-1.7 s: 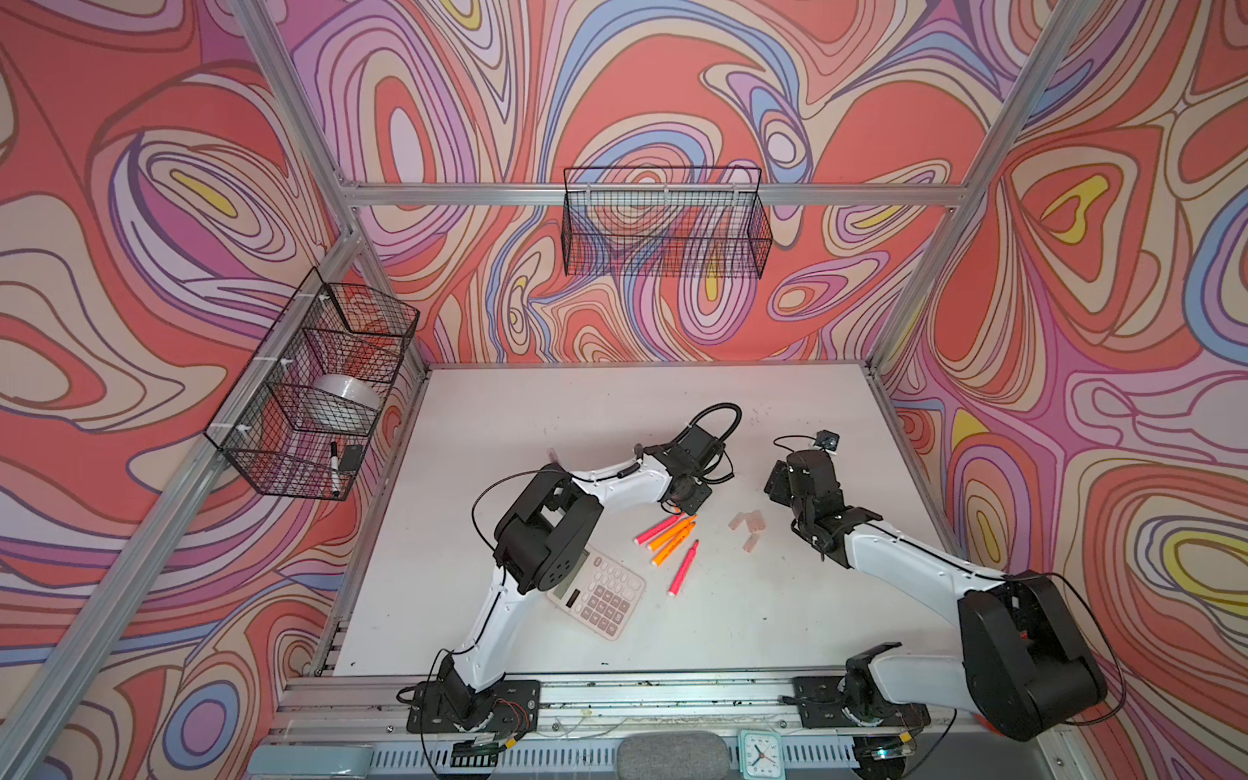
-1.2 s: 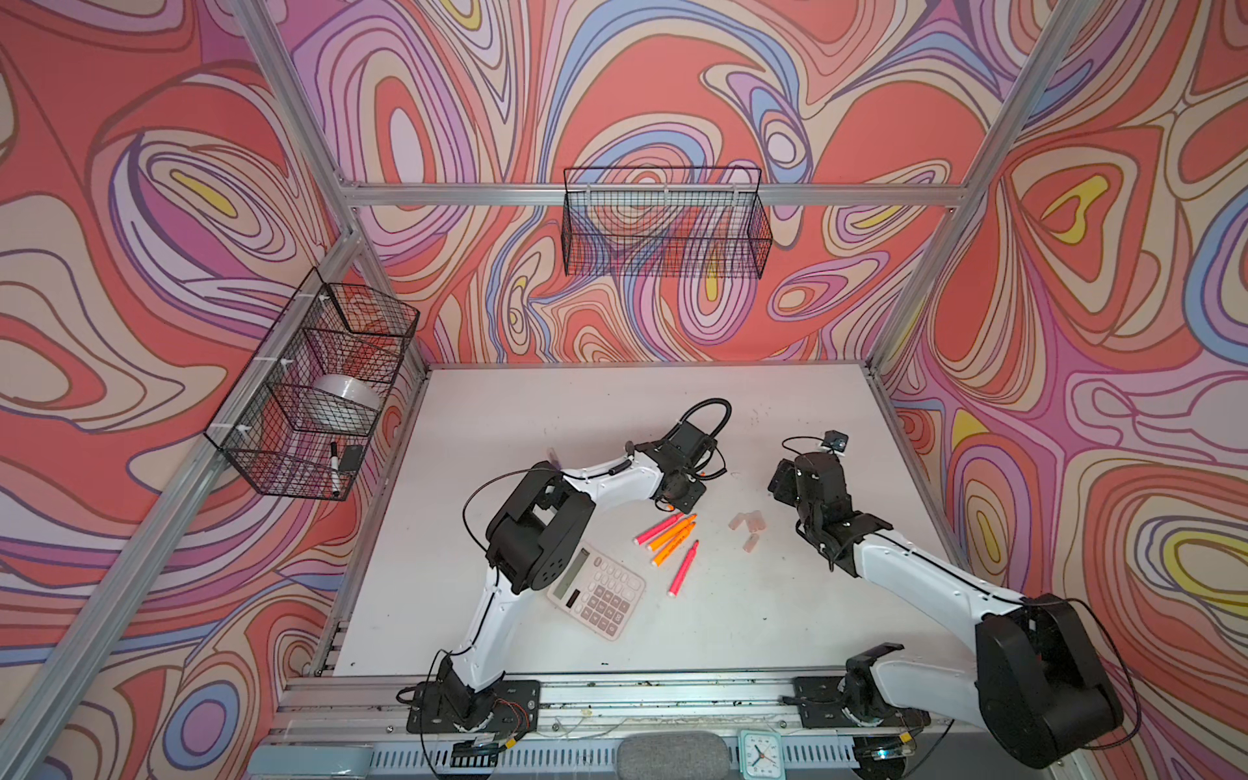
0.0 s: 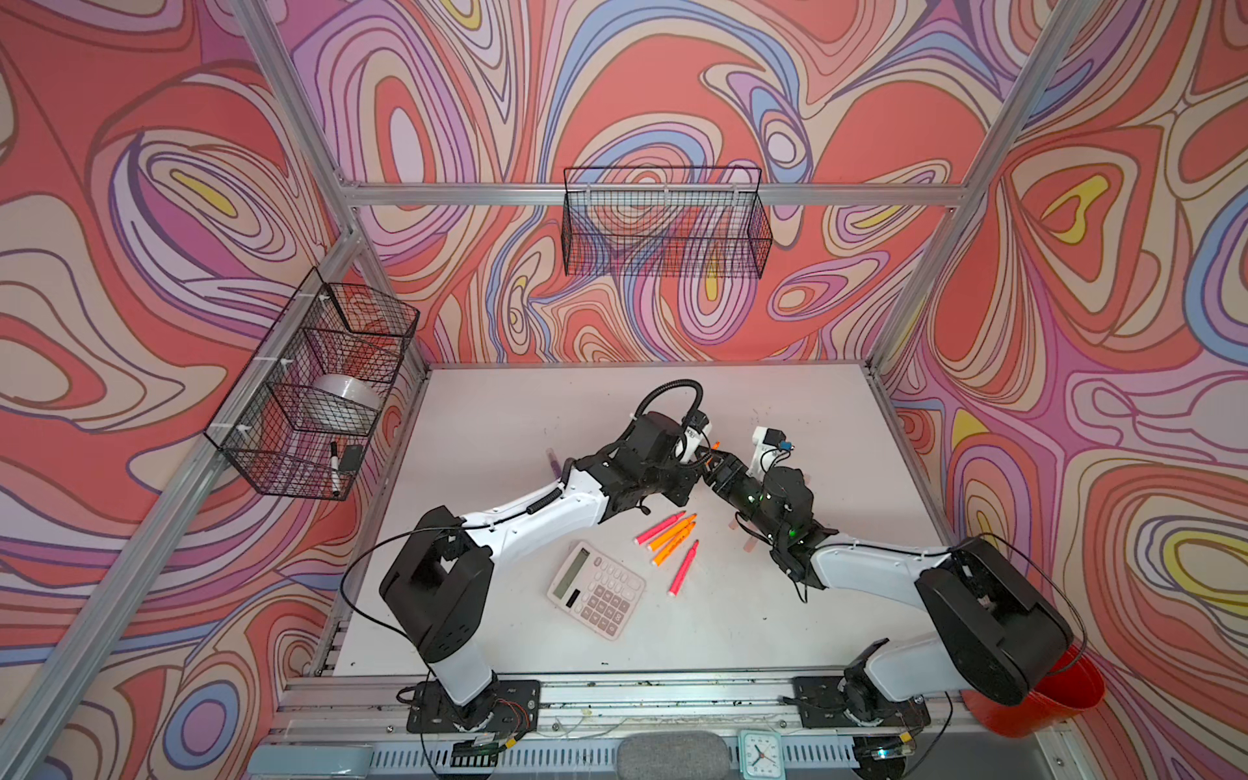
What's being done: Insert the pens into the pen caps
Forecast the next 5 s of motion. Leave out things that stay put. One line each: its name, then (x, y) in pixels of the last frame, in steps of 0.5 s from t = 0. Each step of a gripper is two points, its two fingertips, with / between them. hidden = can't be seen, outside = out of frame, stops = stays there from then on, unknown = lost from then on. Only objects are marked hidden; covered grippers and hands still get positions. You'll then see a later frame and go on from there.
orange pen: (708, 450) (710, 452) (679, 458) (647, 464) (616, 470) (624, 475) (628, 476) (631, 476) (634, 477) (654, 484) (694, 498)
robot's left gripper: (697, 470)/(701, 474) (697, 471)/(701, 474) (692, 473)/(700, 479) (654, 463)/(660, 466) (620, 485)/(625, 487) (630, 491)/(635, 494) (633, 492)/(638, 495) (635, 492)/(640, 495) (637, 494)/(642, 497) (665, 506)/(670, 509) (701, 523)/(706, 527)
robot's right gripper: (697, 448)/(707, 457) (696, 447)/(698, 449) (690, 444)/(692, 445) (697, 447)/(712, 456) (742, 492)/(755, 497) (755, 508)/(762, 510) (757, 519)/(765, 521) (757, 520)/(767, 523) (760, 518)/(765, 519) (771, 475)/(775, 477) (761, 452)/(764, 453)

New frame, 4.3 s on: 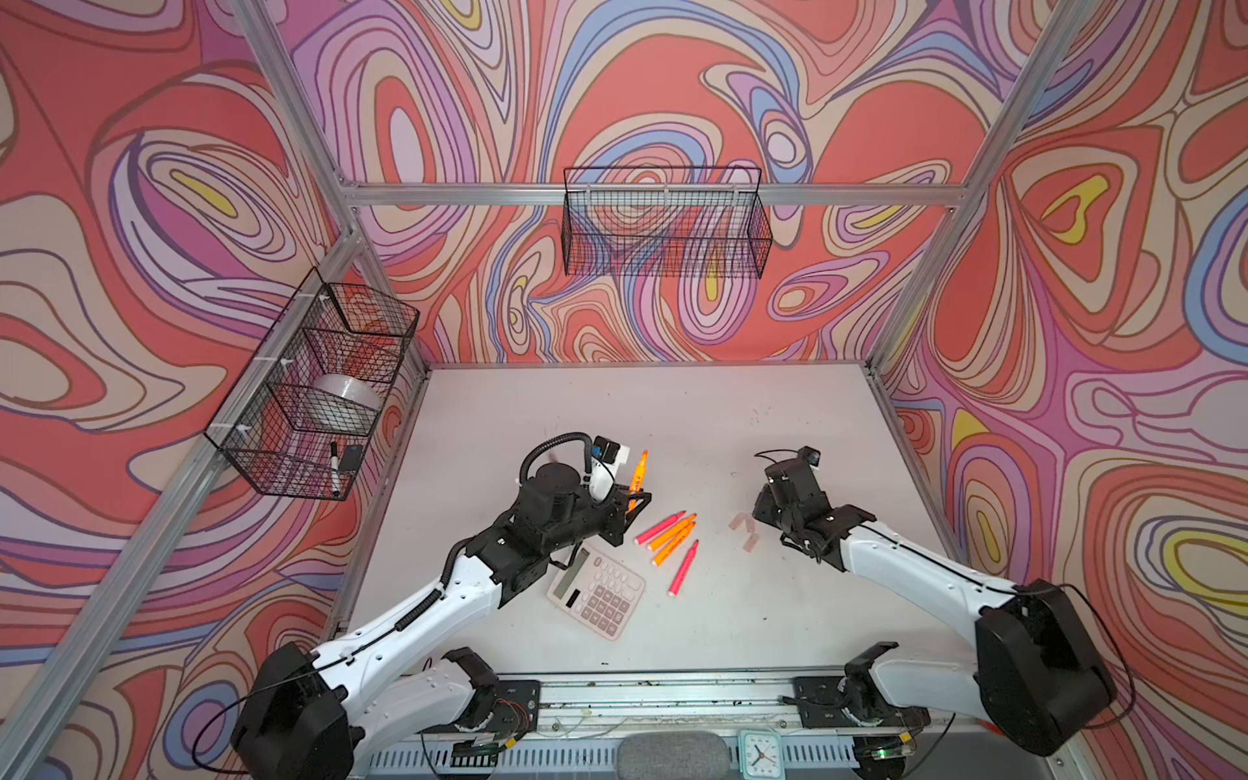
orange pen: (638, 478) (678, 492) (707, 499) (714, 495) (715, 493) (716, 491) (716, 490) (716, 489) (706, 476) (695, 474) (677, 464)
translucent pen cap: hidden hidden (757, 452) (741, 453) (730, 452) (726, 448) (725, 450) (725, 448) (716, 437) (704, 442) (690, 457)
robot's left gripper: (645, 495)/(650, 498) (688, 526)/(693, 529) (715, 513)/(720, 516) (721, 514)/(726, 517) (724, 508)/(728, 511) (725, 508)/(729, 510) (724, 506)/(729, 508) (723, 502)/(728, 505) (712, 488)/(717, 491) (703, 481)/(708, 483) (694, 474)/(698, 477)
robot's right gripper: (769, 498)/(774, 500) (763, 459)/(767, 460) (763, 448)/(765, 449) (740, 454)/(742, 454) (728, 452)/(730, 452) (729, 444)/(731, 445) (725, 448)/(727, 448) (725, 449)/(727, 449) (713, 437)/(716, 438) (700, 441)/(703, 441) (688, 451)/(697, 450)

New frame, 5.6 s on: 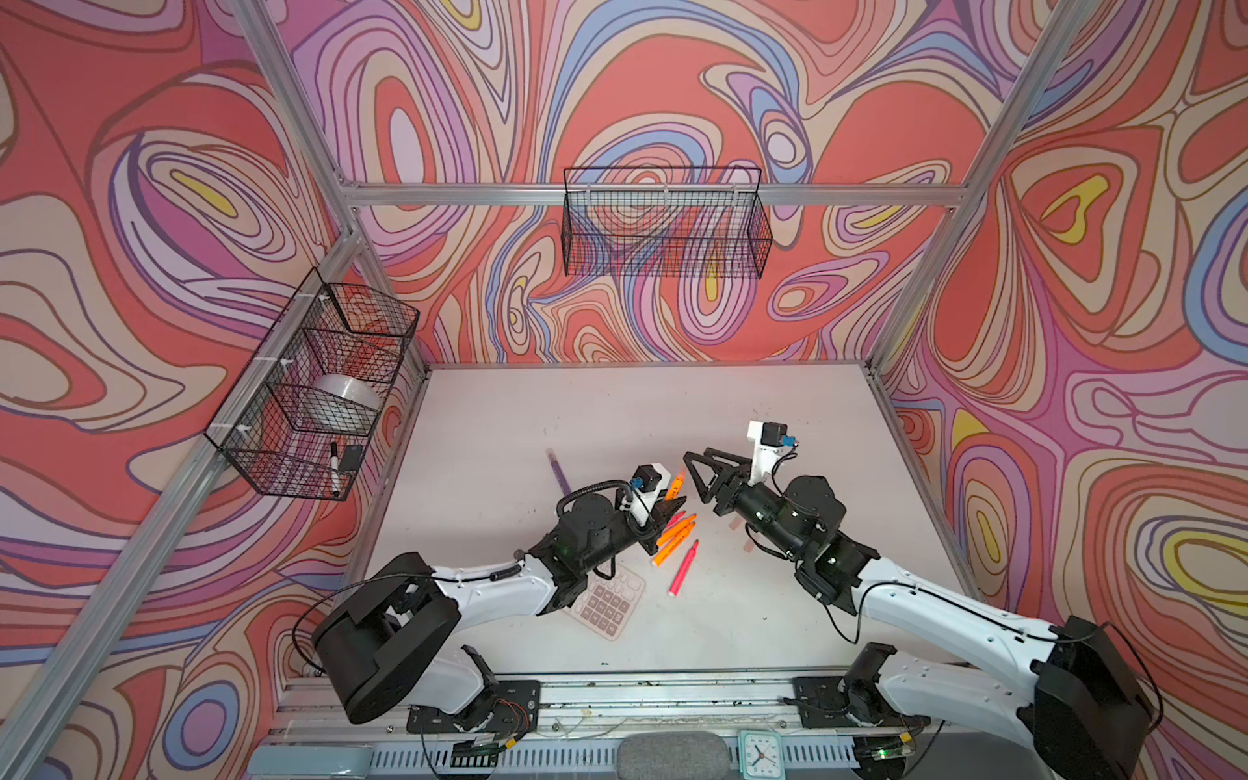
orange pen: (669, 497) (669, 497) (669, 497) (662, 487) (658, 469) (655, 466) (652, 485) (647, 502) (633, 505) (606, 476) hidden
translucent pen cap: (686, 456) (678, 453) (670, 450) (672, 434) (671, 409) (666, 416) (659, 443) (654, 467) (640, 475) (610, 456) hidden
robot's left gripper: (680, 493)/(684, 498) (679, 493)/(684, 498) (673, 493)/(678, 498) (669, 472)/(675, 477) (665, 447)/(671, 452) (657, 453)/(663, 457) (651, 481)/(656, 486) (650, 502)/(655, 507) (647, 520)/(652, 525) (589, 466)/(594, 467) (541, 489)/(546, 487)
robot's right gripper: (686, 455)/(704, 451) (672, 448)/(680, 446) (668, 449)/(671, 448) (670, 434)/(672, 434) (666, 410)/(669, 409) (658, 415)/(661, 414) (656, 444)/(659, 444) (650, 464)/(653, 463) (639, 476)/(642, 475) (673, 486)/(701, 486) (746, 492)/(779, 503)

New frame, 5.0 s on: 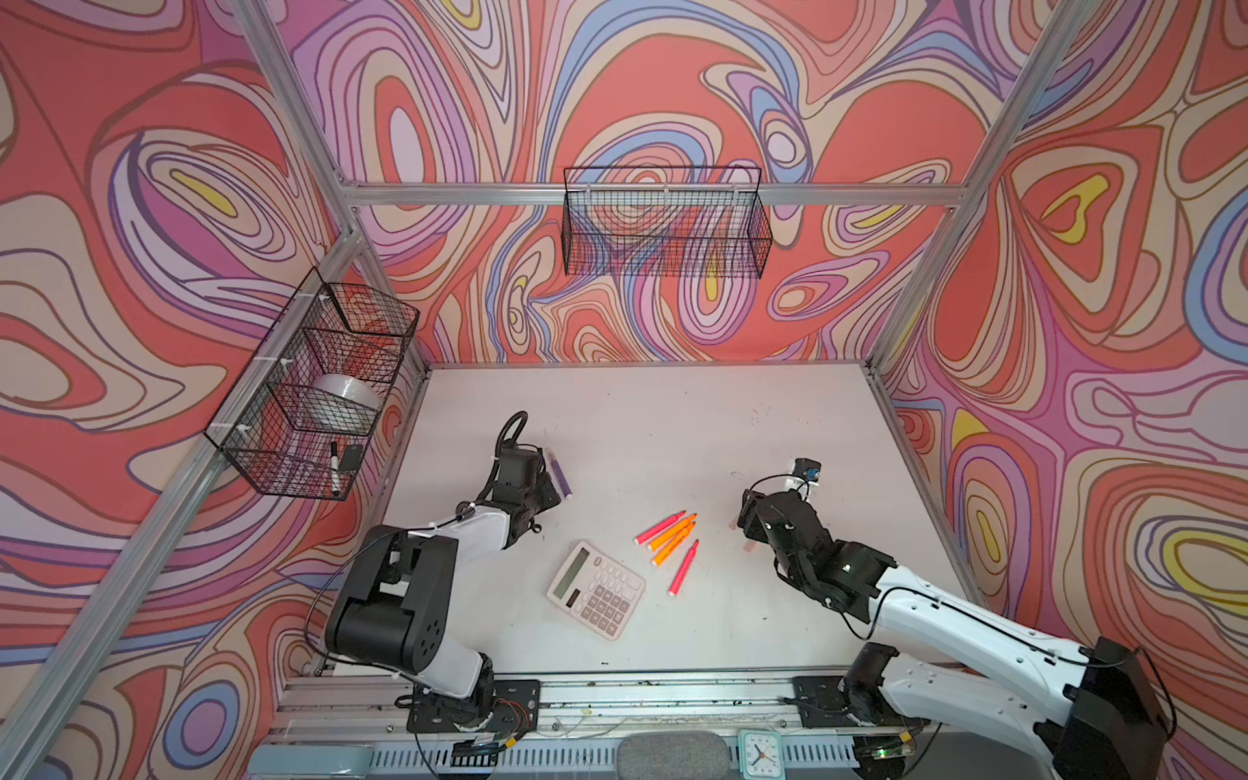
robot's left gripper: (541, 489)/(546, 487) (539, 485)/(544, 482) (537, 485)/(548, 477) (533, 485)/(548, 476) (554, 473)/(578, 471) (658, 534)/(678, 546) (670, 556)/(688, 568) (672, 560)/(690, 573) (684, 569)/(699, 580) (685, 572)/(694, 579) (690, 565)/(690, 565)
robot's right gripper: (746, 492)/(779, 503) (746, 492)/(780, 502) (746, 490)/(780, 501) (748, 488)/(782, 499) (768, 445)/(805, 461) (810, 465)/(844, 483) stops

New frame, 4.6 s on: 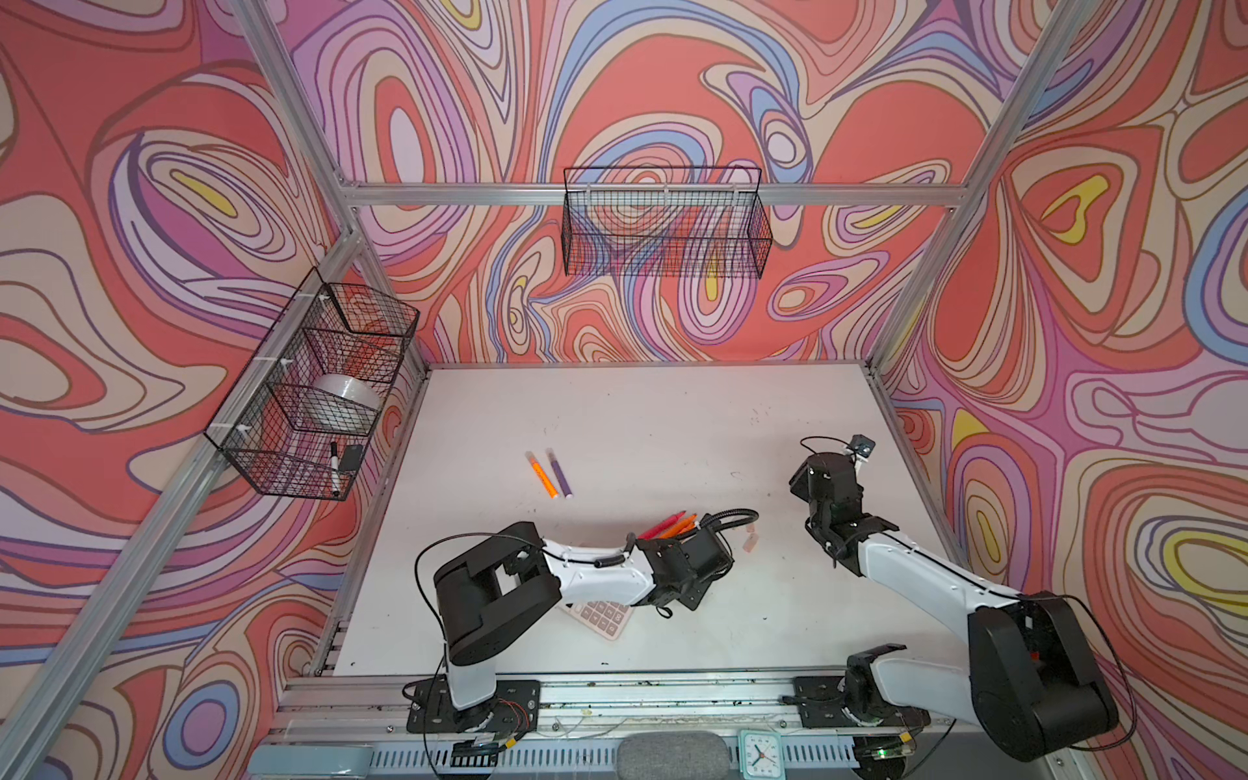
pink pen: hidden hidden hidden hidden hidden (684, 567) hidden hidden (677, 538) stops
robot's left gripper: (687, 574)/(692, 578) (676, 570)/(676, 570) (663, 560)/(677, 570) (673, 576)/(687, 590) (674, 567)/(687, 579) (681, 571)/(688, 577) (669, 578)/(674, 582) (669, 564)/(674, 568) (659, 553)/(664, 556) (656, 546)/(662, 549) (650, 544)/(661, 551)
robot's right gripper: (808, 461)/(836, 477) (813, 465)/(844, 484) (811, 466)/(843, 486) (806, 466)/(837, 483) (805, 464)/(836, 481) (804, 464)/(836, 481) (806, 463)/(834, 478) (751, 488)/(767, 497) (684, 516)/(699, 519) (651, 519)/(661, 521) (650, 521)/(652, 521)

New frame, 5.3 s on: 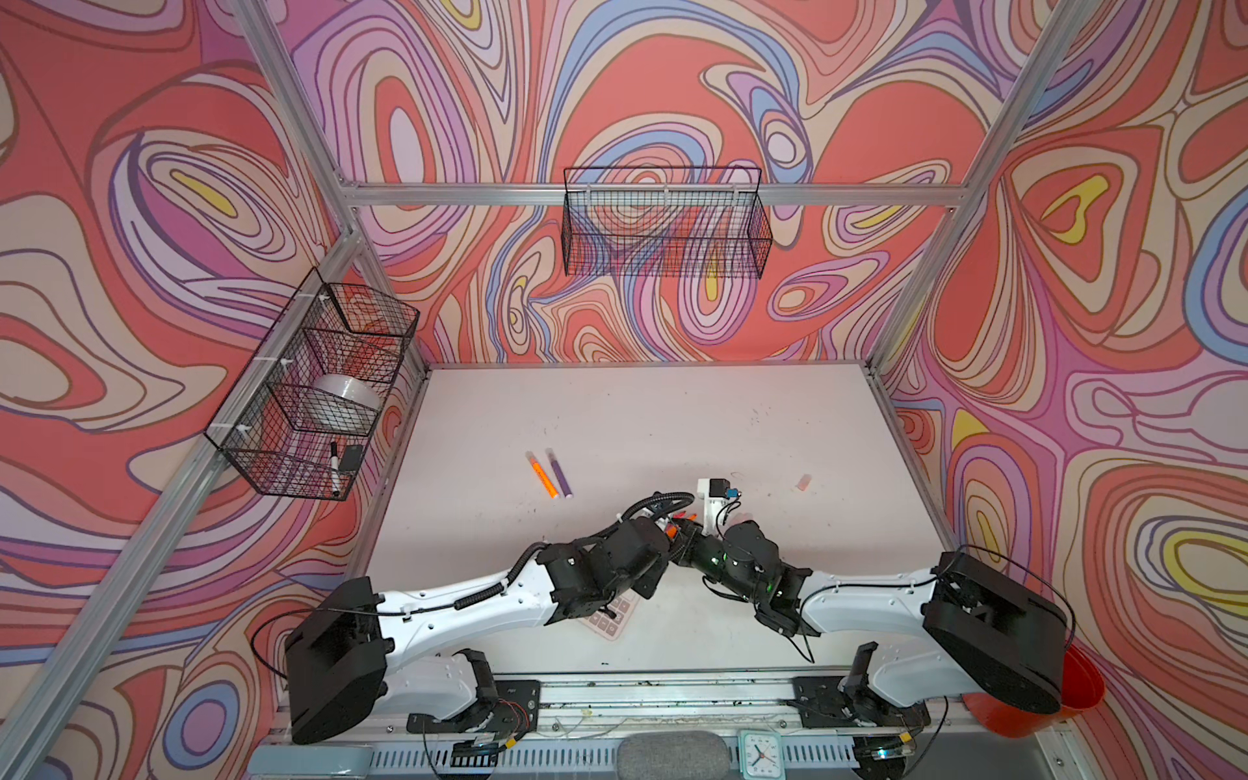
pink pen: (671, 534) (664, 534) (657, 532) (650, 529) (643, 525) (642, 525) (640, 523) (633, 522) (646, 552) (664, 542) (673, 536)
translucent pen cap: hidden hidden hidden hidden hidden hidden hidden hidden (729, 479) (712, 475) (693, 479)
robot's left gripper: (648, 543)/(662, 552) (648, 549)/(652, 551) (627, 534)/(633, 537) (636, 538)/(642, 541) (636, 539)/(643, 542) (636, 538)/(643, 542) (637, 539)/(643, 542) (624, 526)/(630, 527) (652, 576)/(657, 579) (670, 561)/(675, 565) (678, 555)/(683, 558)
robot's right gripper: (649, 520)/(651, 520) (641, 522)/(649, 524) (697, 493)/(718, 499) (728, 524)/(751, 529) (743, 533)/(760, 538) (746, 535)/(755, 537) (747, 537)/(752, 538) (750, 526)/(755, 528) (729, 477)/(733, 479) (716, 470)/(719, 471) (693, 477)/(695, 478)

